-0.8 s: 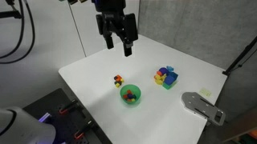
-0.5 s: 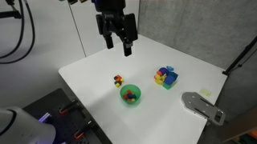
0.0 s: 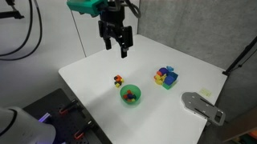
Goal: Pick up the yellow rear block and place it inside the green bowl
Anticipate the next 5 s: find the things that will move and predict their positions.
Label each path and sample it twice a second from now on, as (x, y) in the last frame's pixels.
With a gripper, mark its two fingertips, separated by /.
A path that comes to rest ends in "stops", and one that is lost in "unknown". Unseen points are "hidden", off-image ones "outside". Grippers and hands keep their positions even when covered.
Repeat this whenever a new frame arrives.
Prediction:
gripper: (123, 58)/(109, 50) (116, 60)/(105, 52) (111, 70)/(102, 61) (111, 78)/(102, 70) (111, 84)/(102, 77) (114, 86)/(105, 80) (115, 87)/(107, 82) (116, 88)/(107, 83) (116, 88)/(107, 84) (119, 90)/(110, 86) (121, 90)/(113, 86)

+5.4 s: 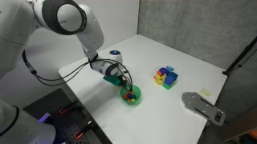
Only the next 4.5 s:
yellow block: (118, 86) (118, 85) (119, 84) (121, 82) (125, 79) (127, 86) (126, 97) stops
gripper: (123, 88)/(115, 84) (122, 89)/(115, 85) (120, 86)/(118, 85) (122, 83)/(120, 81) (127, 79)/(125, 78) (131, 86)/(128, 84) (131, 92)/(126, 87) (129, 88)/(121, 80) (126, 78)/(116, 70) (124, 61)/(113, 53)

